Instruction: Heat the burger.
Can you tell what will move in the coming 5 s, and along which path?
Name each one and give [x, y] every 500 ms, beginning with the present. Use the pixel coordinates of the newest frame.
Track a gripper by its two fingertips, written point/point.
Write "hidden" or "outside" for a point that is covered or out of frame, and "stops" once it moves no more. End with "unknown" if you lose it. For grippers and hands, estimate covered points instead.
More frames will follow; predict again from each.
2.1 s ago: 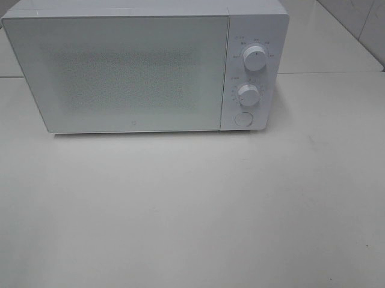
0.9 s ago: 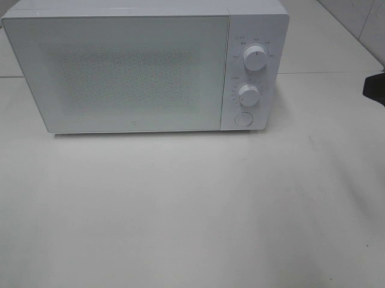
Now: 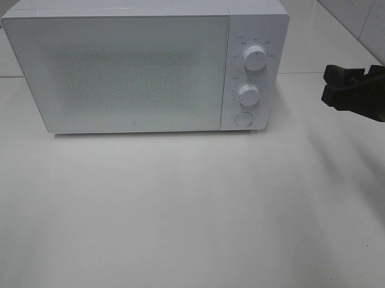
black robot gripper: [334, 77]/[339, 77] [315, 90]/[320, 91] [296, 104]/[301, 105] [282, 115]/[286, 118] [287, 122]/[288, 126] [283, 125]/[283, 130] [267, 126]/[267, 130] [247, 127]/[247, 131] [248, 120]/[248, 124] [248, 116]/[248, 120] [243, 116]/[243, 120]

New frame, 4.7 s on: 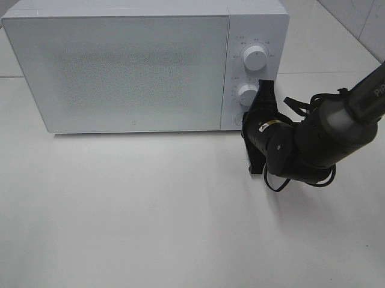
white microwave door: [122, 74] [122, 74] [122, 74] [121, 83] [104, 106] [69, 137] [41, 150] stops
black robot gripper: [247, 115]/[247, 119] [241, 116]/[241, 120] [241, 116]/[241, 120] [241, 115]/[241, 119] [241, 115]/[241, 119] [242, 115]/[242, 119] [238, 109]/[238, 113] [236, 120]/[238, 124] [233, 125]/[239, 135] [249, 136]/[239, 156] [254, 125]/[248, 156]

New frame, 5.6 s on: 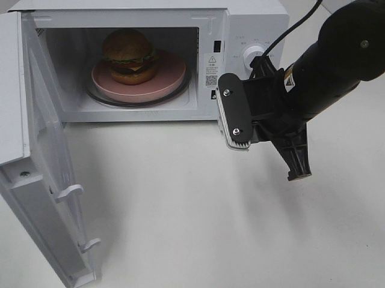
black robot gripper: [250, 96]/[266, 138] [232, 82]/[249, 141] [201, 68]/[213, 132] [172, 59]/[182, 122] [155, 57]/[163, 117] [147, 57]/[152, 113] [142, 59]/[146, 111] [139, 74]/[142, 107] [138, 95]/[139, 102] [137, 97]/[138, 104] [138, 99]/[139, 106]

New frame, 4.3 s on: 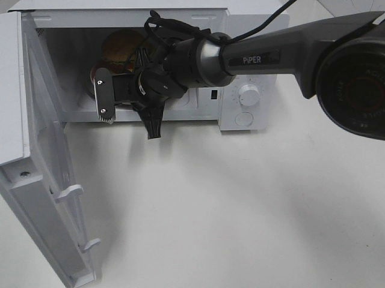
burger: [129, 58] [125, 57] [125, 60] [132, 69] [140, 79] [153, 86] [175, 94] [208, 101] [258, 101] [331, 98] [367, 110]
pink plate: [138, 77] [134, 78] [136, 82] [145, 92] [153, 103] [169, 112] [194, 122] [228, 131] [278, 134] [345, 135] [374, 146]
black robot gripper: [137, 96]/[138, 103] [137, 98]/[138, 105] [145, 104]/[146, 111] [162, 114]/[163, 121] [179, 124]/[180, 131] [201, 134]/[203, 141] [233, 146]/[235, 153] [277, 156]/[279, 164] [334, 159]/[336, 168] outside outside

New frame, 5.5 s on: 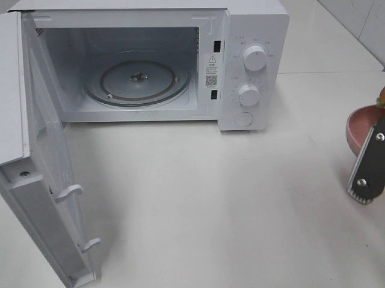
pink plate: [384, 140] hidden hidden hidden hidden [384, 215] stops
black robot gripper: outside outside outside outside outside [378, 204]/[374, 218] [370, 188]/[356, 215] [367, 169]/[345, 202] [384, 168]/[371, 200] outside outside

